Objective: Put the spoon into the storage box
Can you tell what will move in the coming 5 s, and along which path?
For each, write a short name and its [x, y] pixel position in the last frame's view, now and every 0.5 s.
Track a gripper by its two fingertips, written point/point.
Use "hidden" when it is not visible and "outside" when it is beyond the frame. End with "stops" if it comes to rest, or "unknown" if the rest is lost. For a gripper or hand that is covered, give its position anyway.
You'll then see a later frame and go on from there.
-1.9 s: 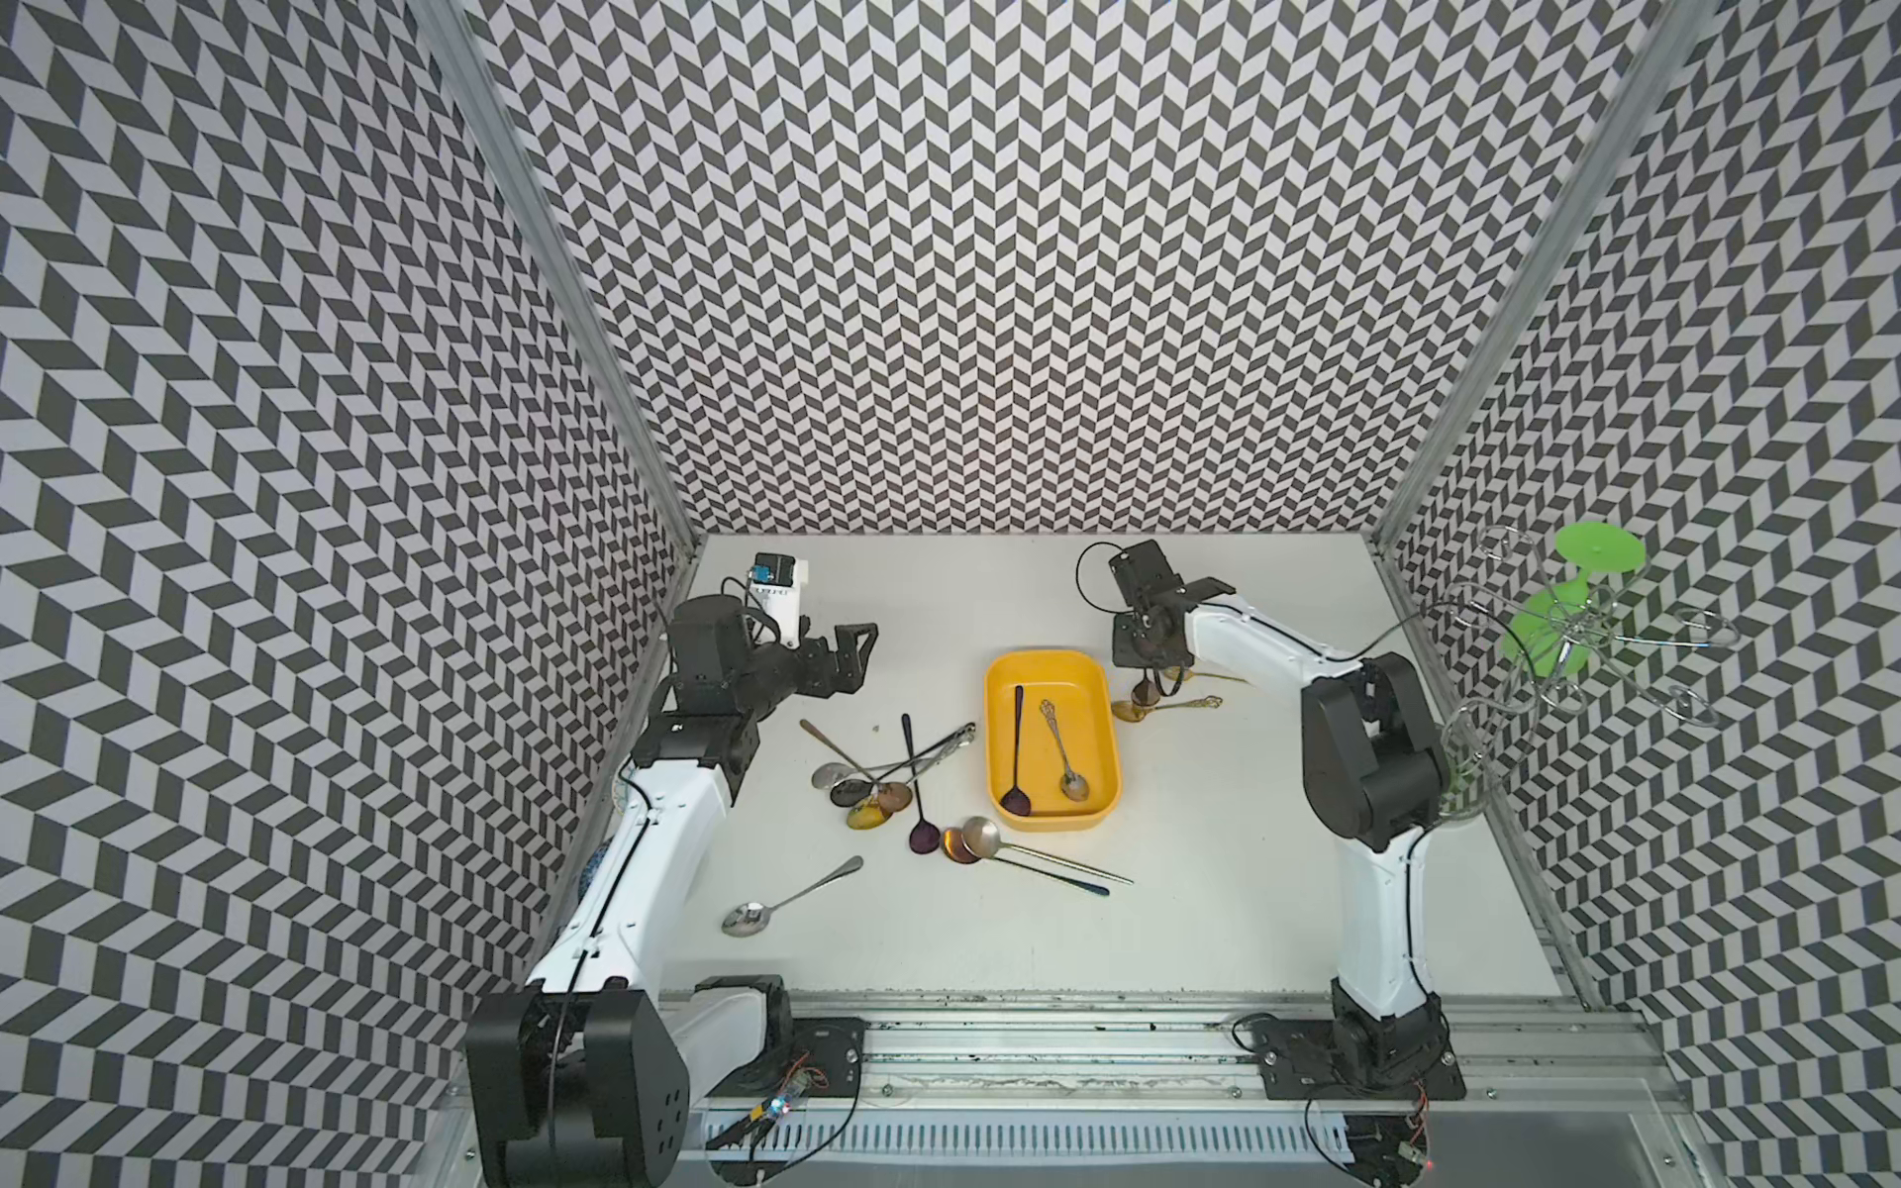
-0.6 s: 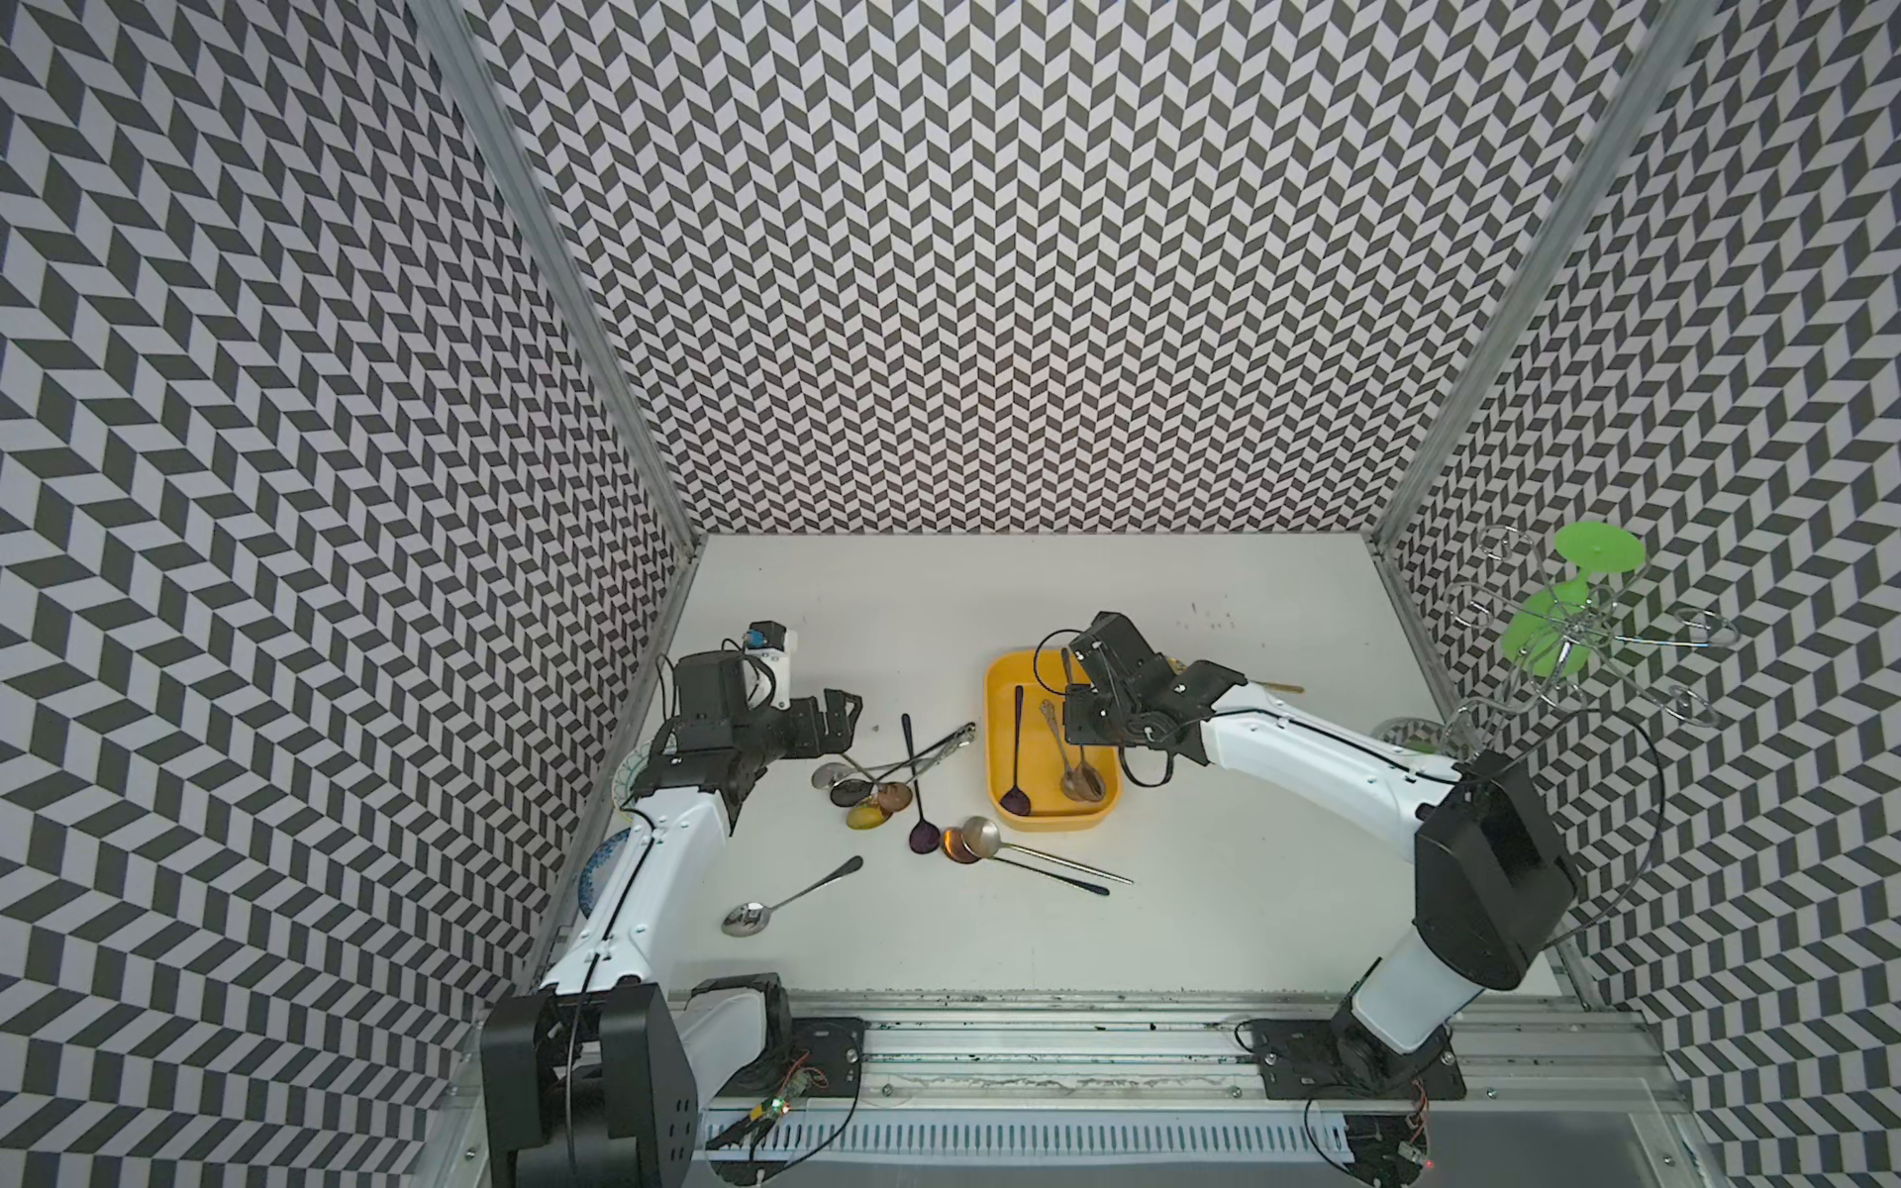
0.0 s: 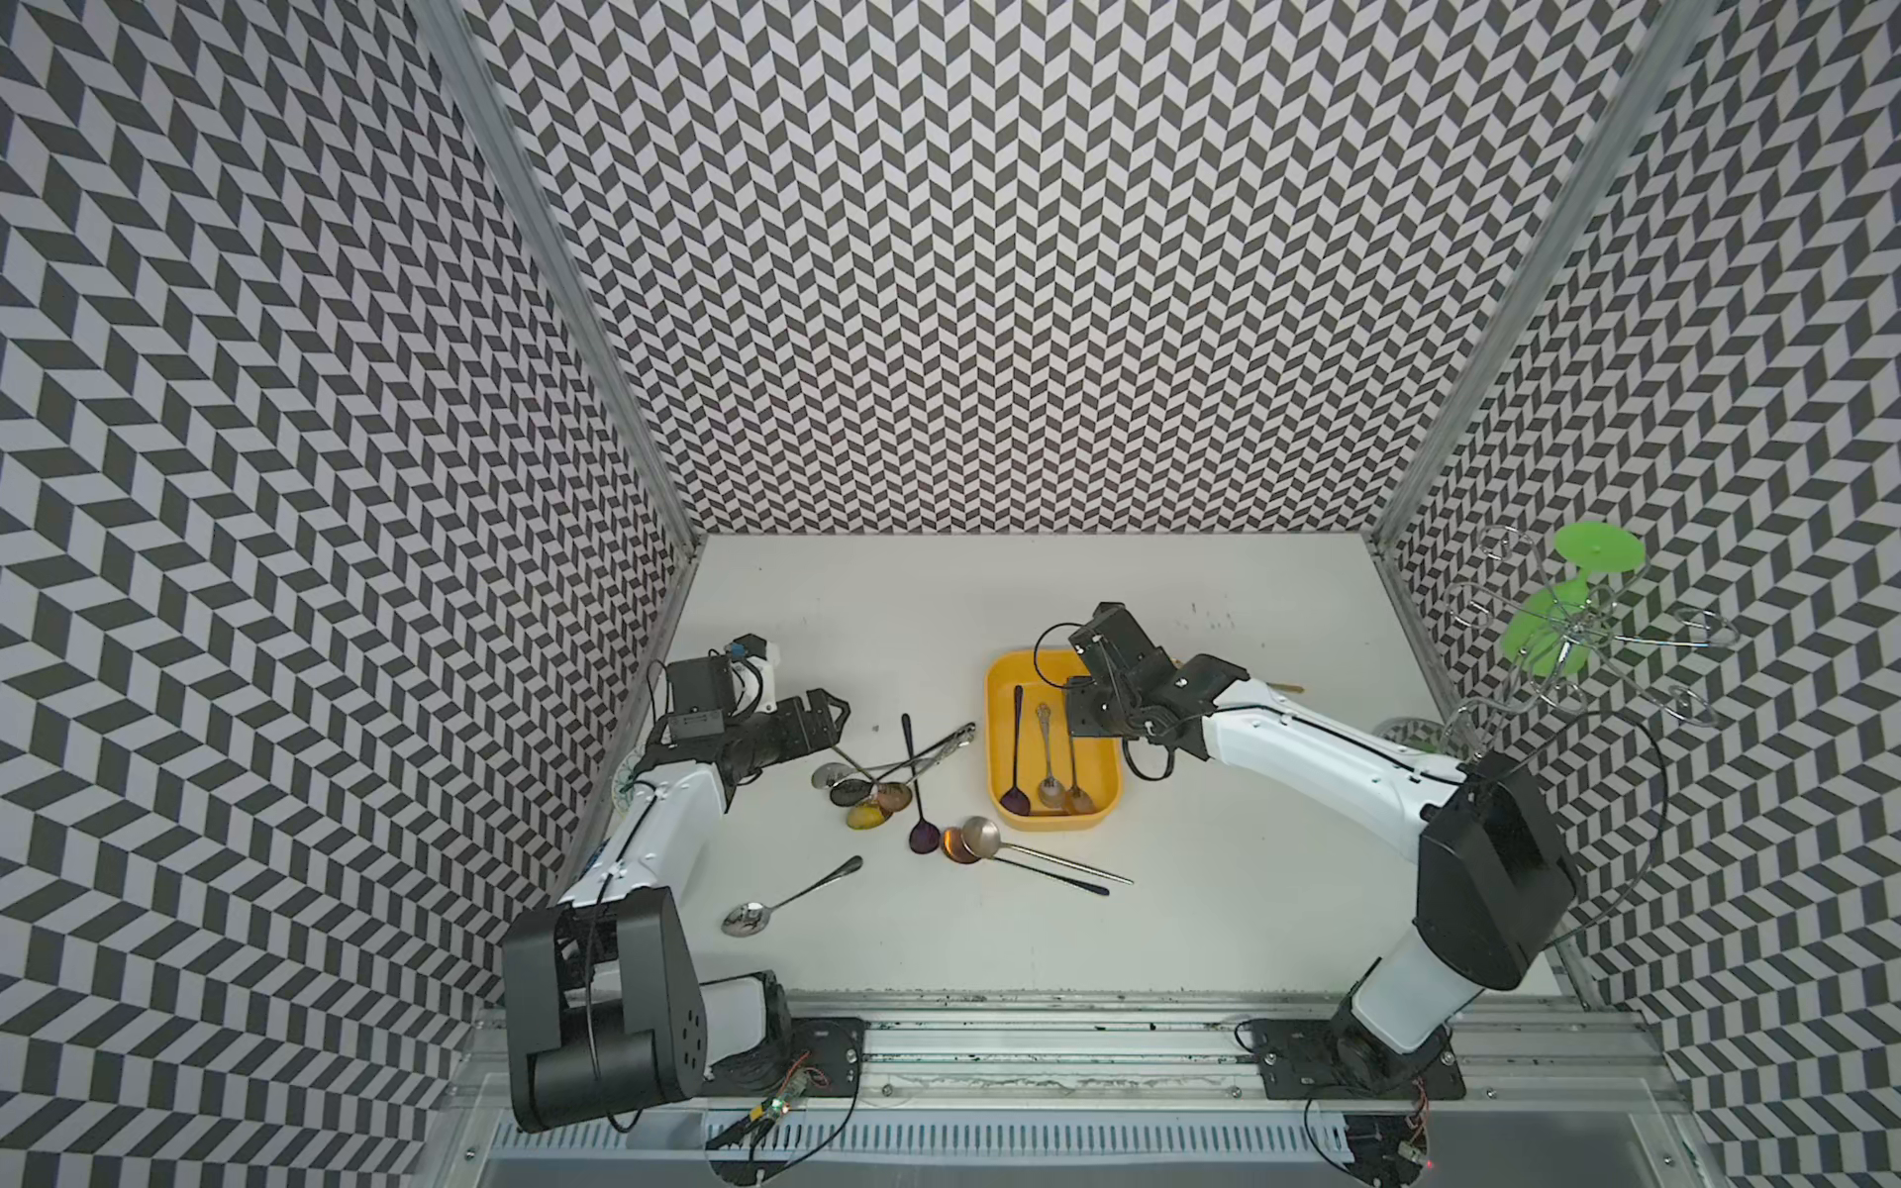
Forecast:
bronze spoon: [858, 769] [858, 769] [858, 769] [858, 769] [858, 769] [858, 769] [858, 769] [861, 768] [872, 761] [885, 754] [906, 731]
robot's left gripper: [791, 726]/[846, 708] [795, 740]/[835, 716] [805, 753]/[833, 733] [817, 639]/[859, 647] [837, 648]/[844, 696] [843, 695]/[820, 740] [850, 726]/[830, 754] [845, 735]/[835, 749] [839, 742]/[837, 746] [851, 740]/[849, 743] [878, 700]/[875, 703]
robot's right gripper: [1067, 704]/[1103, 704] [1129, 678]/[1178, 679] [1202, 680]/[1285, 681] [1244, 702]/[1334, 698] stops

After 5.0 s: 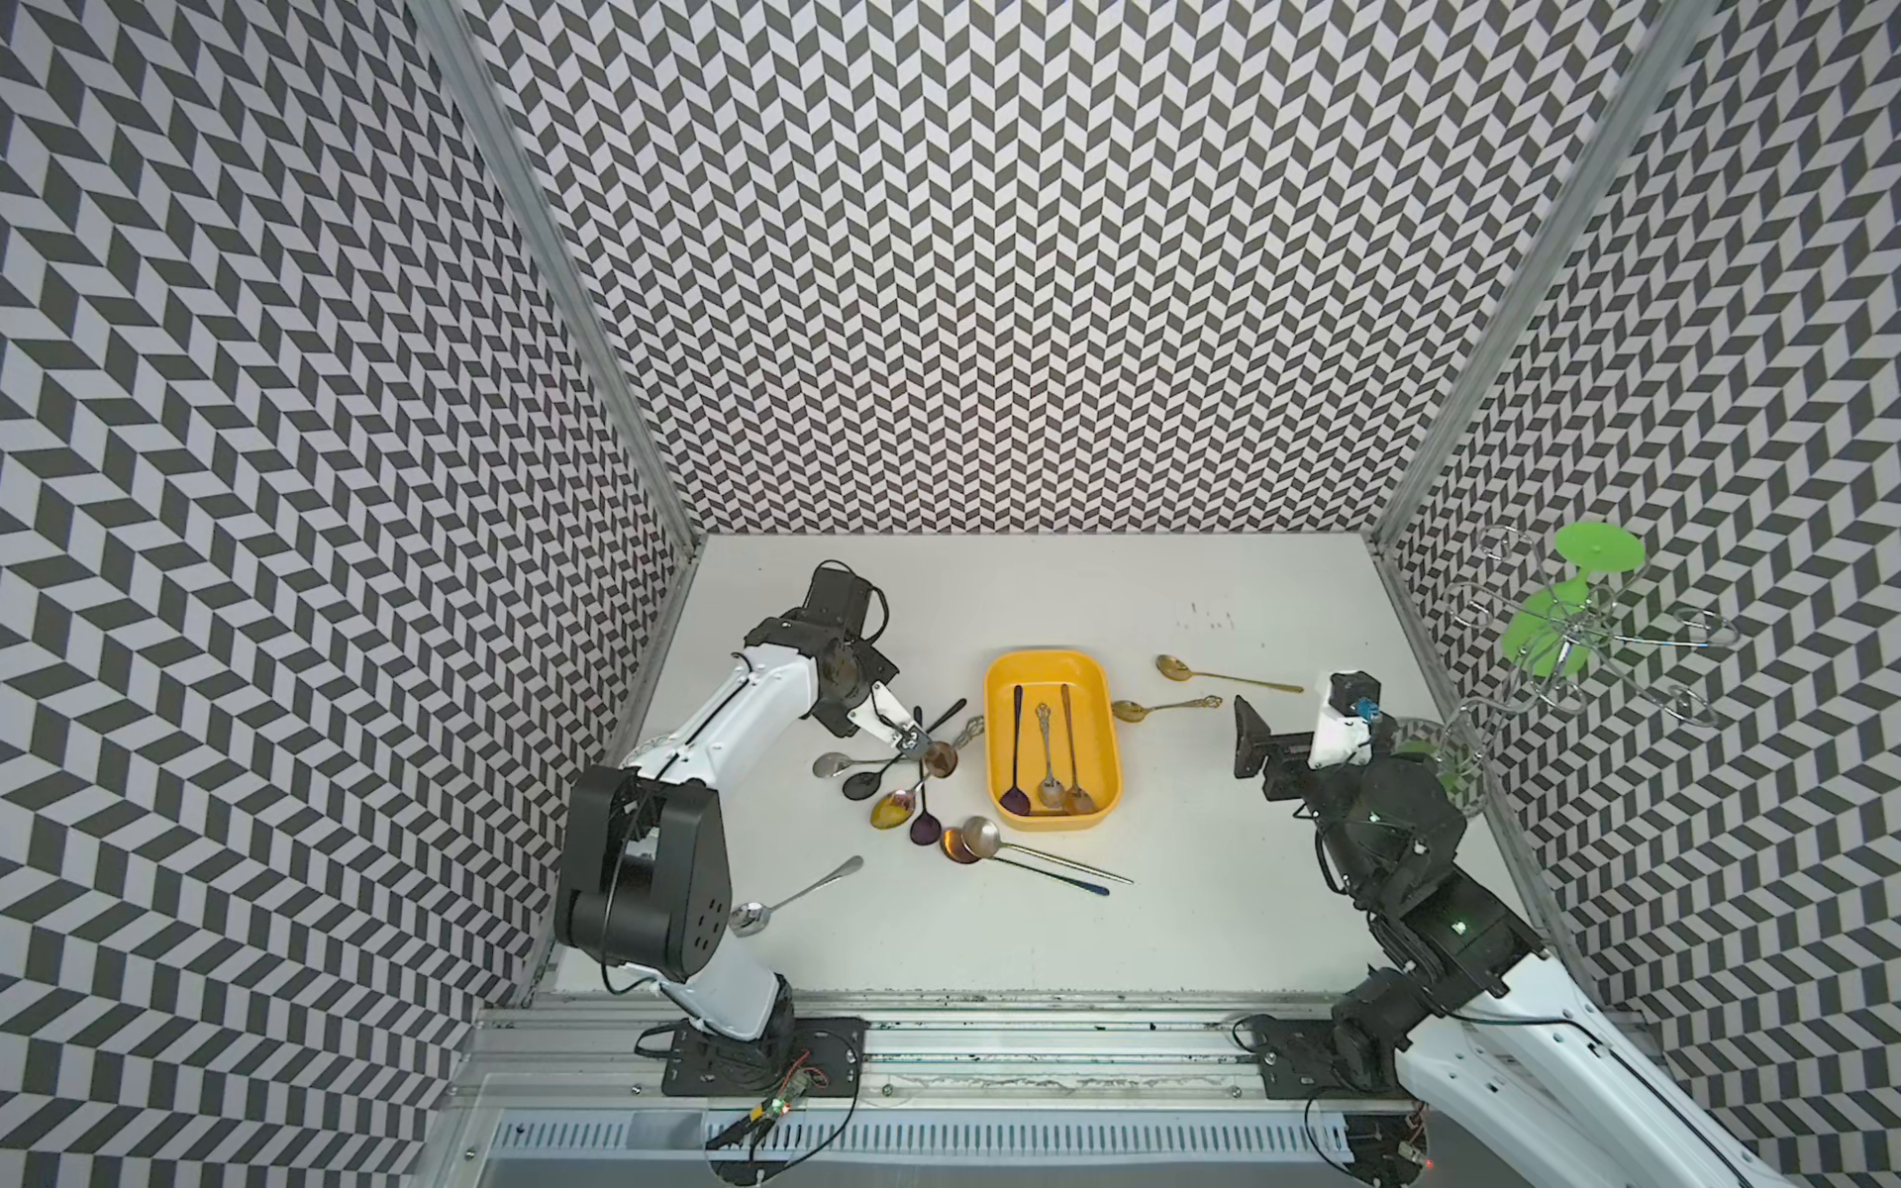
bronze spoon: [906, 731] [983, 695] [1040, 727] [1054, 760] stops
robot's left gripper: [878, 700]/[875, 703] [965, 652]/[963, 655] [1034, 673]/[1030, 677] [1064, 648]/[1035, 674] [1071, 609]/[1028, 648] [1018, 565]/[1011, 638] [898, 551]/[955, 622] [814, 612]/[887, 646] [806, 630]/[879, 656] stops
robot's right gripper: [1237, 699]/[1327, 691] [1239, 699]/[1329, 691] [1243, 699]/[1333, 691] [1245, 699]/[1335, 691] [1235, 702]/[1324, 695] [1218, 678]/[1304, 681] [1159, 647]/[1239, 644] [1134, 635]/[1200, 629] [1144, 646]/[1182, 642] [1148, 664]/[1172, 660] [1165, 666]/[1173, 664]

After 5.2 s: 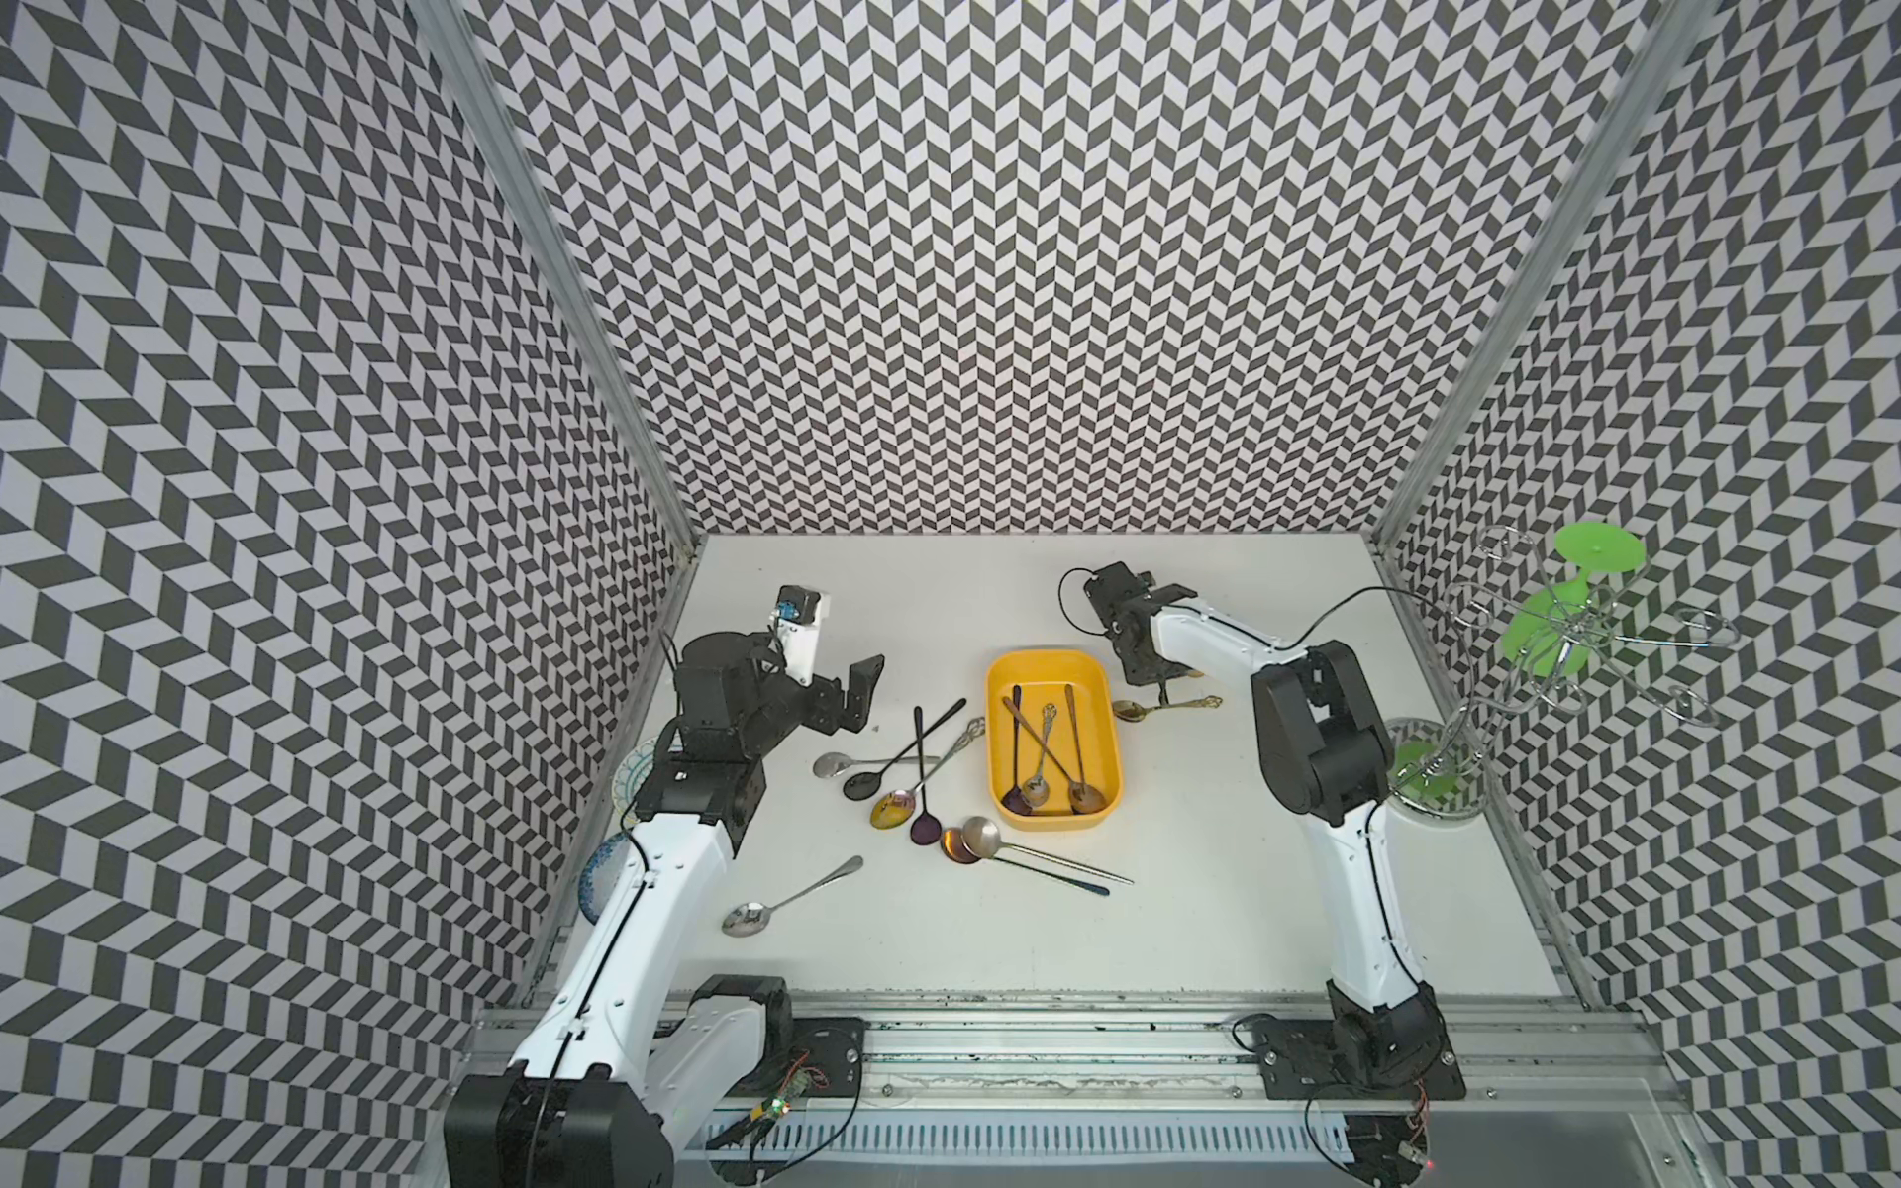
long gold spoon: [1212, 671] [1191, 659] [1161, 636] [1094, 652] [1051, 703] [1040, 735] [1035, 748] stops
robot's left gripper: [807, 634]/[879, 659] [805, 634]/[877, 659] [801, 634]/[874, 657] [797, 634]/[870, 656] [793, 634]/[866, 655] [792, 634]/[866, 655] [793, 633]/[867, 654] [795, 633]/[869, 655] [819, 638]/[886, 670] [845, 641]/[901, 680] [878, 673]/[926, 707]
robot's right gripper: [1172, 661]/[1175, 660] [1151, 643]/[1153, 642] [1108, 641]/[1110, 640] [1062, 709]/[1064, 706] [1049, 783]/[1049, 780] [1043, 802]/[1043, 799] [1029, 793]/[1025, 768] [1036, 782]/[1038, 713] [1058, 754]/[1093, 675] [1133, 714]/[1210, 662] [1182, 713]/[1273, 680]

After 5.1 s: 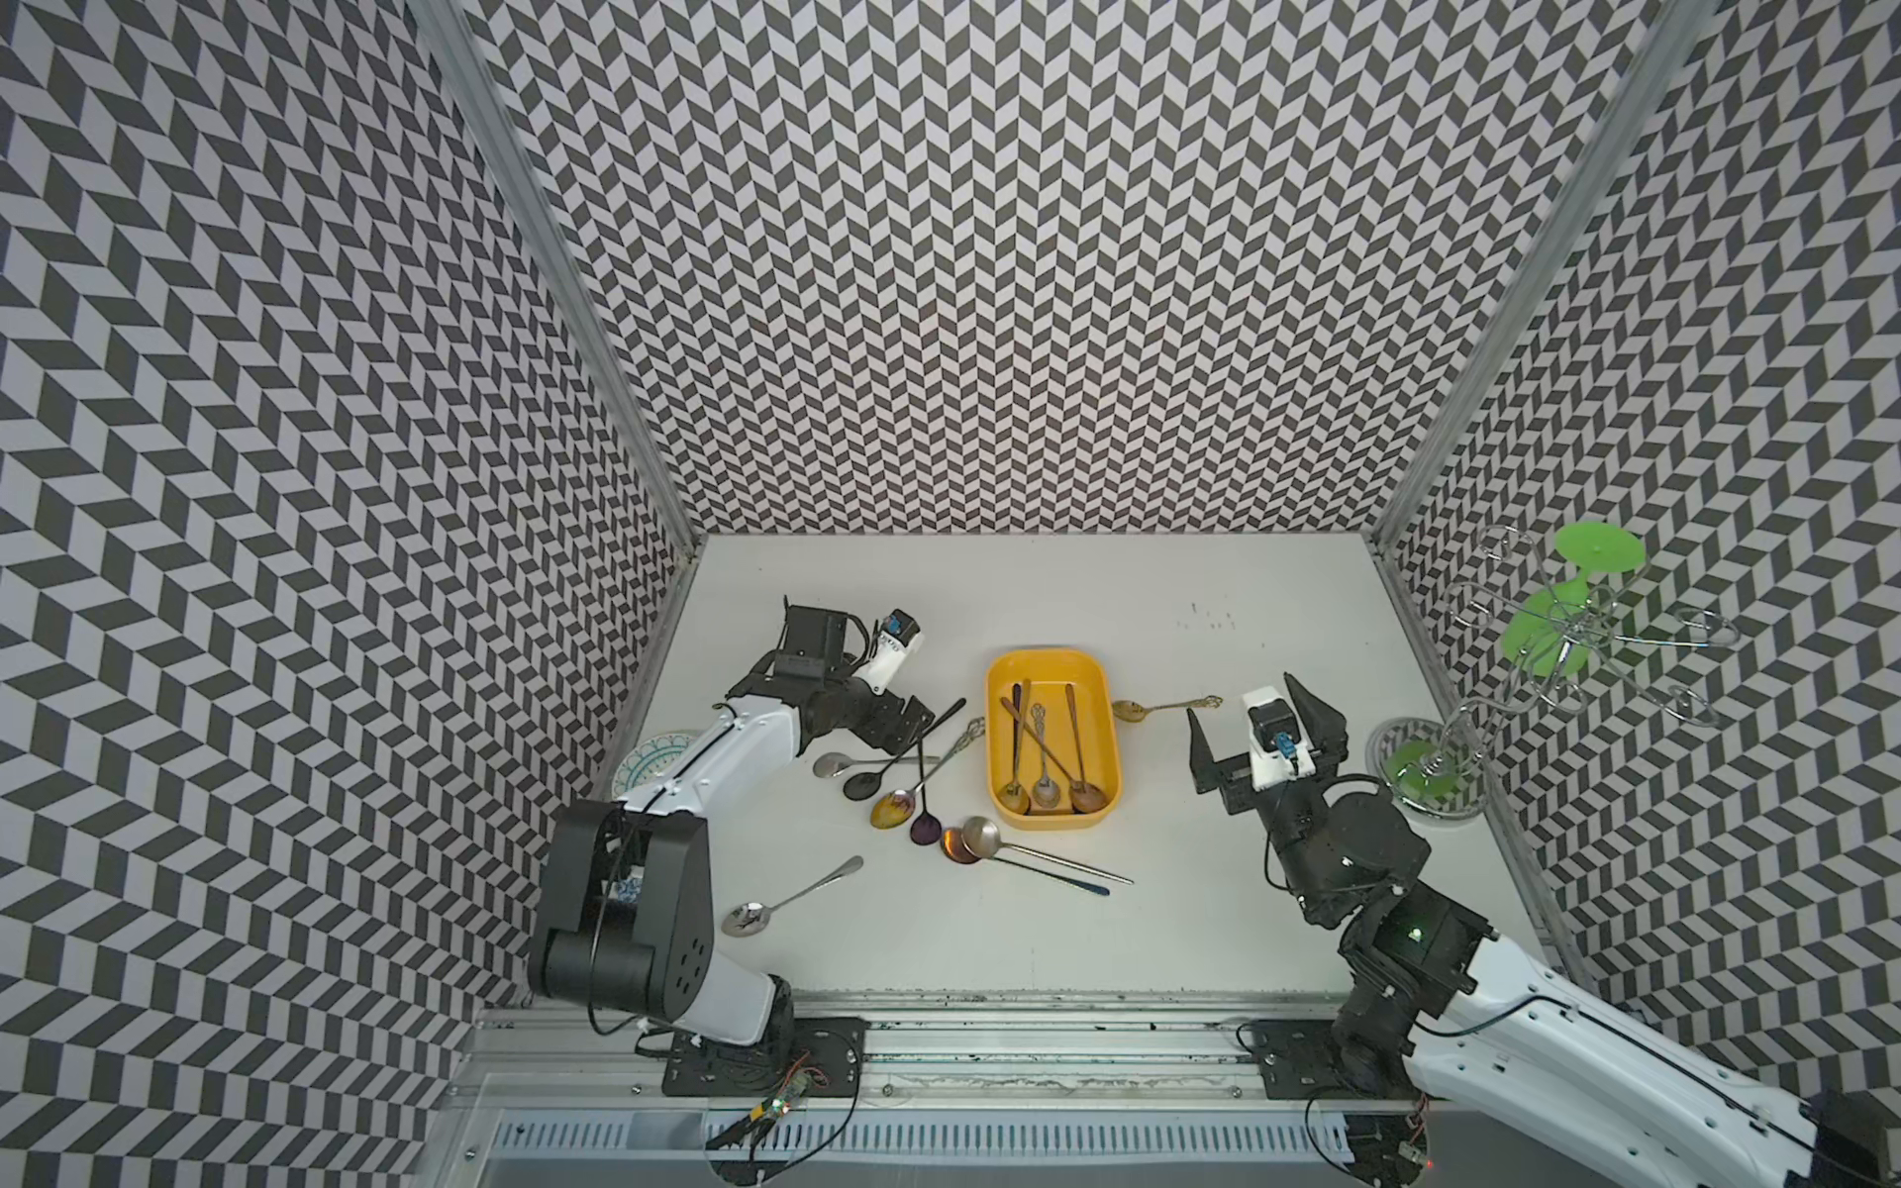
black spoon: [897, 757] [897, 757] [897, 757] [897, 757] [898, 753] [903, 734] [924, 718] [959, 712] [981, 710] [998, 726] [1015, 750]
robot's left gripper: [883, 685]/[929, 718] [892, 716]/[921, 737] [899, 727]/[919, 741] [902, 740]/[917, 750] [913, 742]/[915, 743] [915, 736]/[917, 737] [932, 691]/[934, 691] [968, 703]/[969, 703] [983, 689]/[984, 688] [1001, 707]/[1002, 706] [1000, 717]/[1015, 704]
robot's right gripper: [1191, 709]/[1284, 680] [1222, 698]/[1321, 677] [1225, 697]/[1324, 677] stops

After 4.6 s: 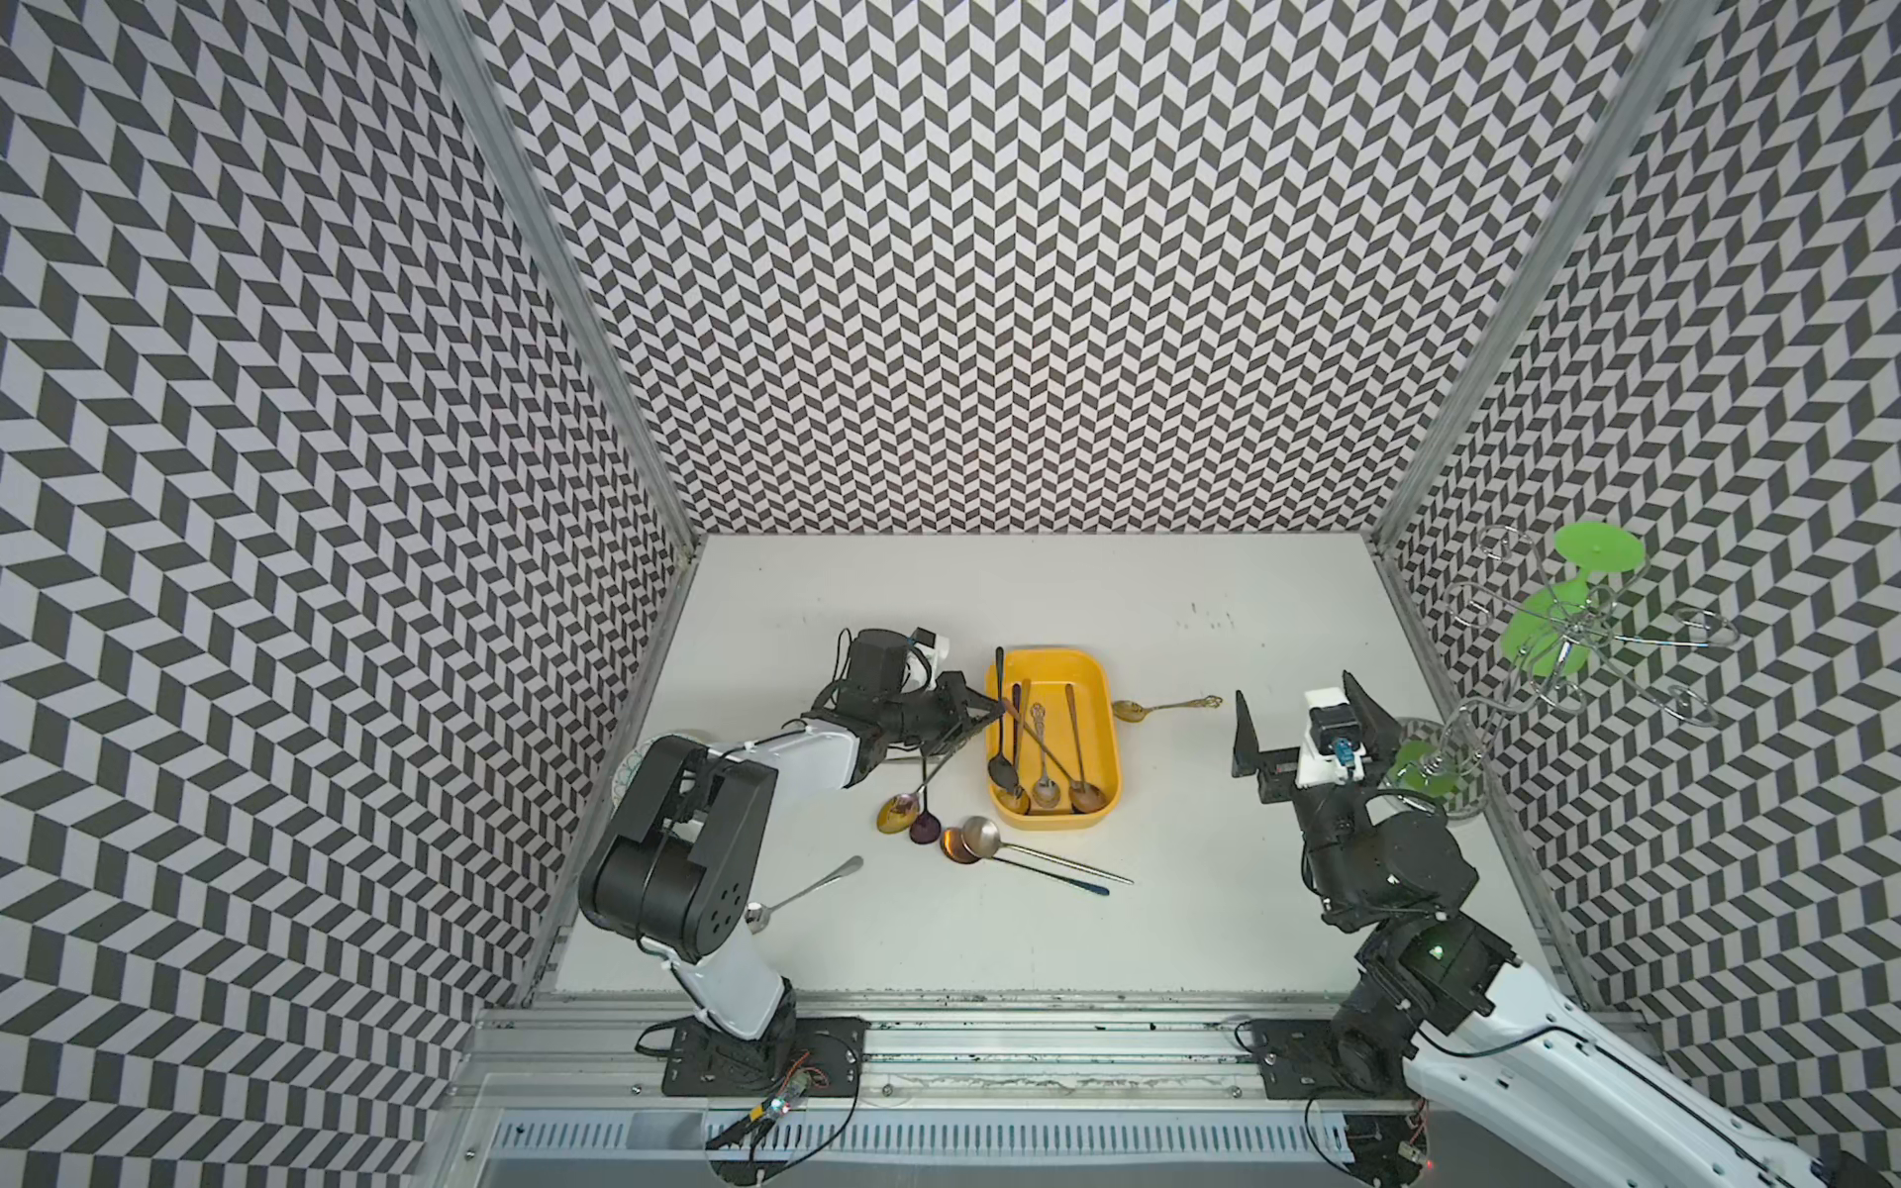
robot's left gripper: [1003, 709]/[1004, 709] [997, 711]/[1014, 696] [957, 660]/[988, 650] [905, 628]/[953, 637] [861, 627]/[919, 645] [817, 623]/[880, 635] [805, 620]/[871, 632] stops
robot's right gripper: [1236, 693]/[1336, 677] [1236, 693]/[1336, 677] [1220, 698]/[1316, 678] [1190, 675]/[1281, 659] [1154, 661]/[1238, 653] [1177, 624]/[1252, 652] [1164, 649]/[1220, 704] [1134, 673]/[1170, 724] [1154, 672]/[1175, 708] [1156, 691]/[1171, 716] [1160, 695]/[1168, 707]

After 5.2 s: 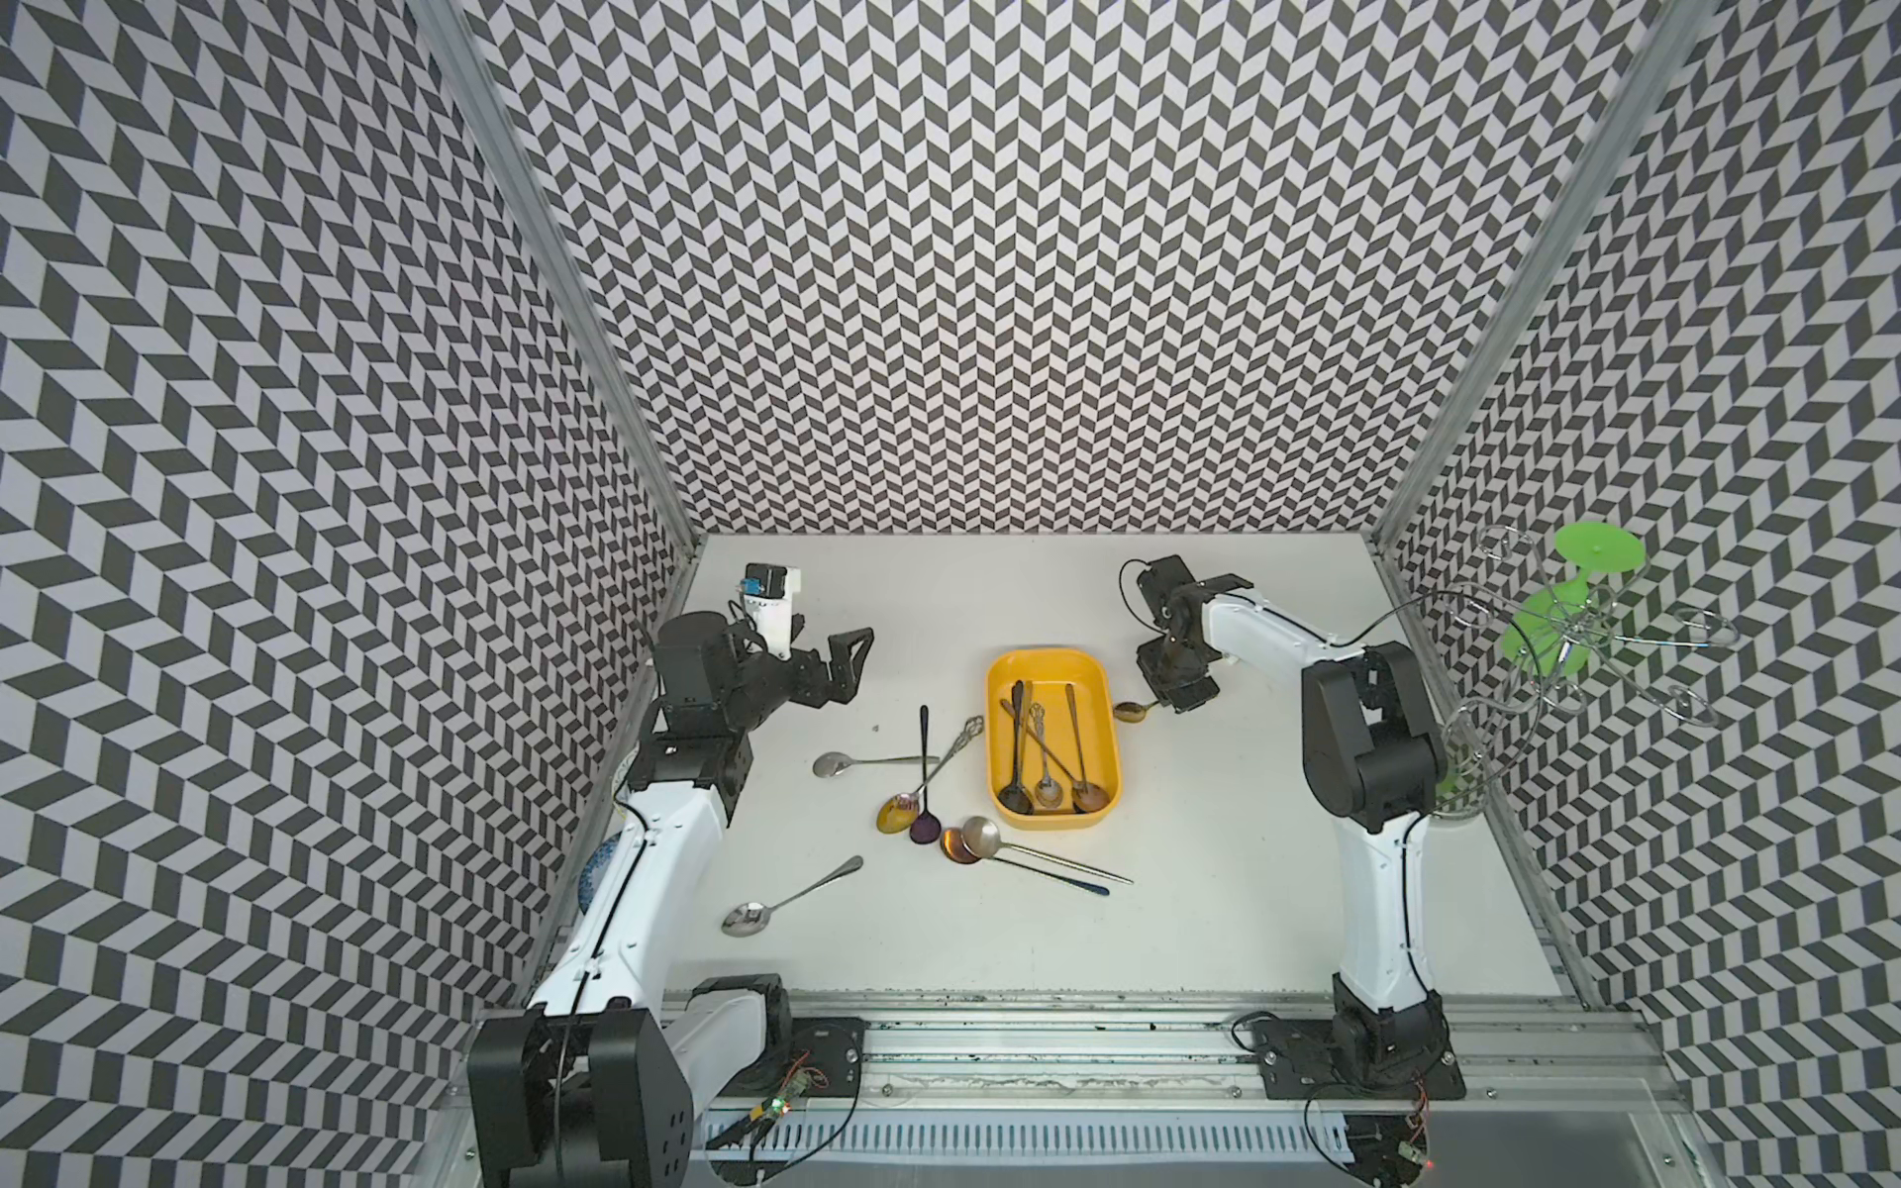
ornate gold spoon: [1161, 701] [1173, 695] [1188, 716] [1156, 703] [1099, 716] [1067, 733] stops
robot's left gripper: [801, 619]/[868, 633] [800, 619]/[867, 633] [801, 620]/[868, 634] [802, 624]/[869, 638] [803, 625]/[869, 639] [803, 626]/[869, 639] [811, 626]/[875, 642] [838, 639]/[896, 666] [873, 658]/[926, 694] [899, 678]/[943, 708] [921, 711]/[951, 734]
robot's right gripper: [1165, 696]/[1168, 700] [1176, 691]/[1177, 692] [1191, 707]/[1193, 709] [1179, 687]/[1180, 688] [1085, 697]/[1087, 698] [1068, 708]/[1071, 709] [1063, 691]/[1097, 693] [1111, 674]/[1161, 675] [1157, 676]/[1216, 669] [1194, 686]/[1273, 668] [1239, 700]/[1327, 687]

